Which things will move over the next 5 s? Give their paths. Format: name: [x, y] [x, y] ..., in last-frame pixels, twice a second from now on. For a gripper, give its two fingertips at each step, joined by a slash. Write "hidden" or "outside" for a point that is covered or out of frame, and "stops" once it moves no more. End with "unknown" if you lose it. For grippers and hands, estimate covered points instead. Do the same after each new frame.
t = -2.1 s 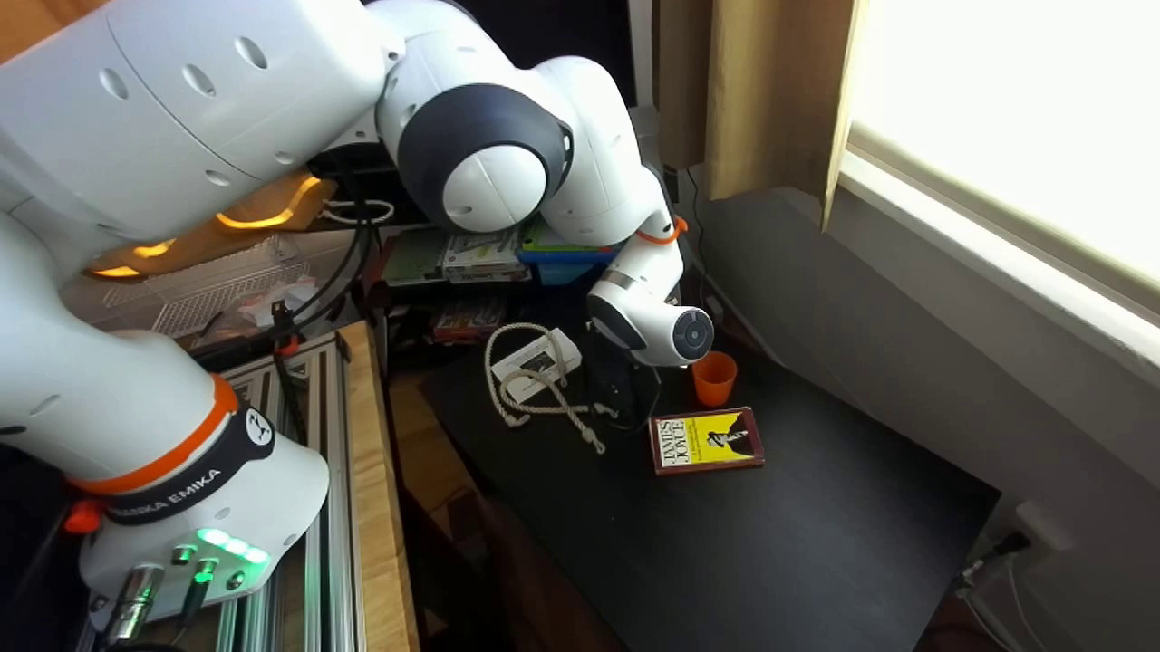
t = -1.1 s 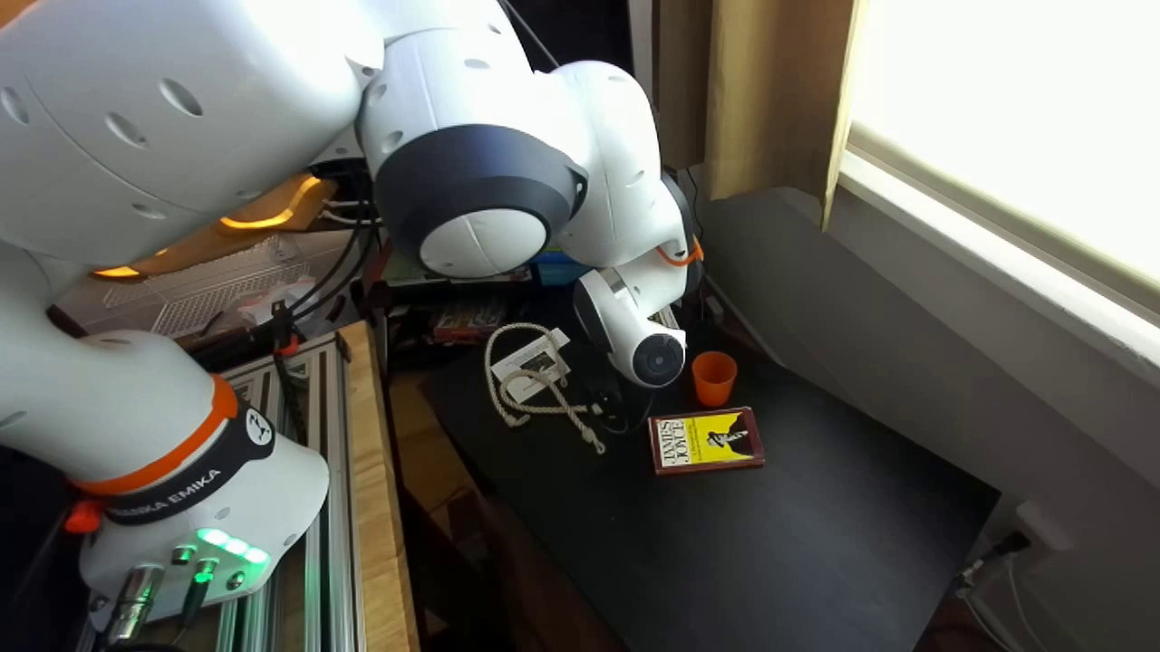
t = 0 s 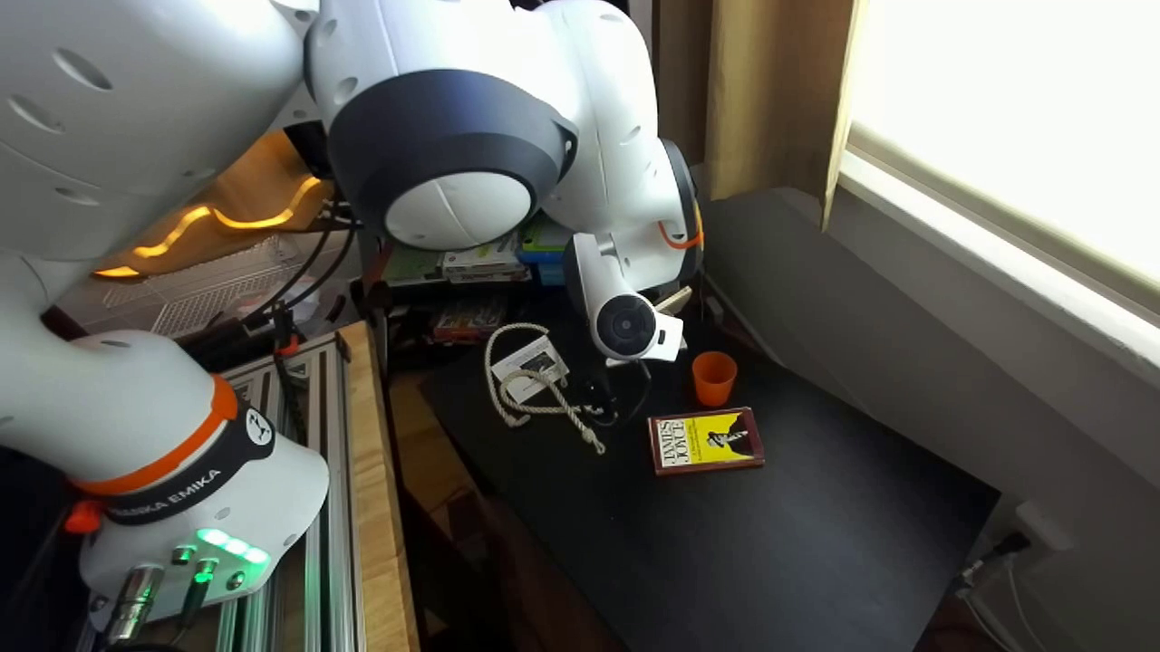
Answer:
cream paperback book: [645, 304] [647, 298] hidden hidden hidden [680, 286] [689, 290] [698, 316] [707, 336] [716, 340] [724, 342]
gripper: [620, 336]/[616, 329] [623, 334]/[619, 327] [623, 332]/[618, 325] [618, 337]/[612, 330] [618, 338]/[613, 331] [639, 340]/[634, 332] [639, 341]/[635, 333] [639, 366]/[636, 358] [646, 377]/[643, 370] [655, 374]/[653, 368] [670, 373]/[670, 366]

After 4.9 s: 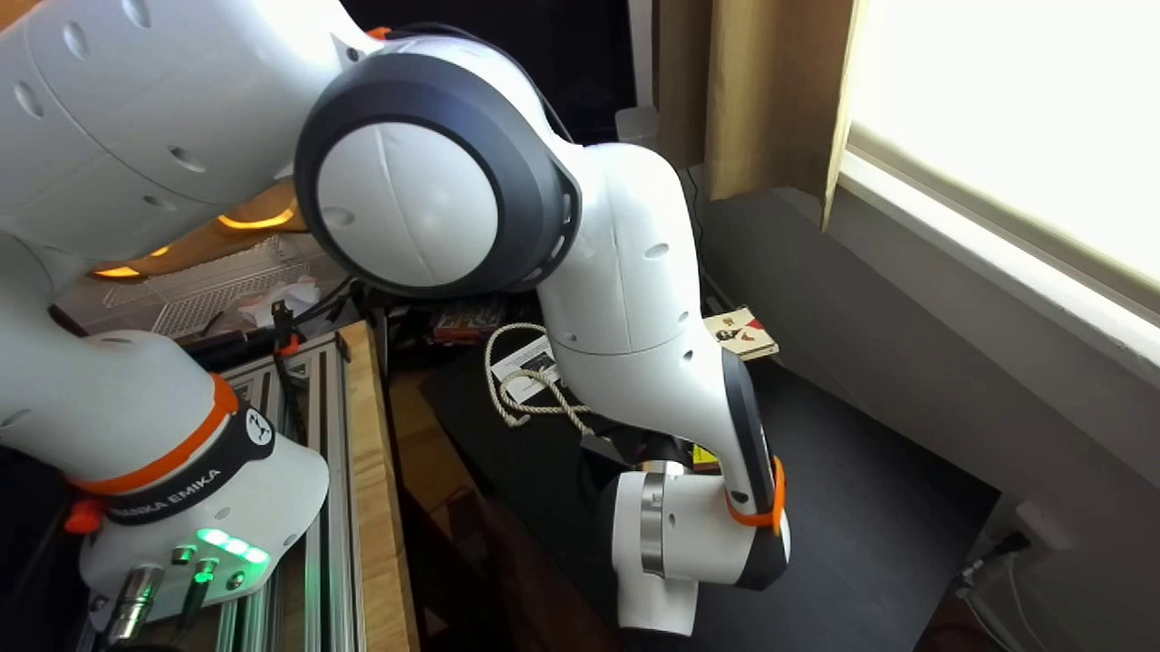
cream paperback book: [723, 342] [727, 343] [723, 355] [726, 360] stops
gripper: [667, 374]/[666, 367] [671, 372]/[671, 366] [669, 379]/[670, 373] [673, 385]/[674, 379] [678, 383]/[679, 376] [682, 386]/[683, 379] [683, 388]/[684, 382] [681, 391]/[683, 383] [677, 403]/[683, 377] [675, 411]/[685, 373] [666, 411]/[678, 367]

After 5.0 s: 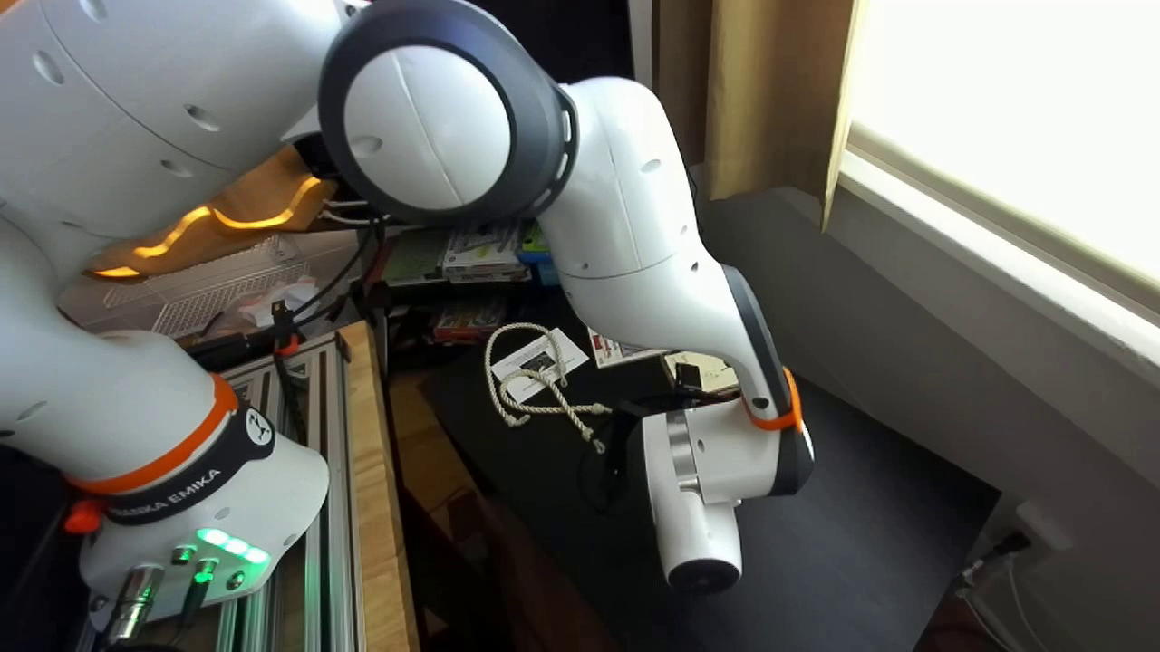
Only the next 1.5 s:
gripper: [666, 411]/[678, 367] [660, 427]/[670, 375] [660, 414]/[660, 357] [664, 402]/[657, 348]

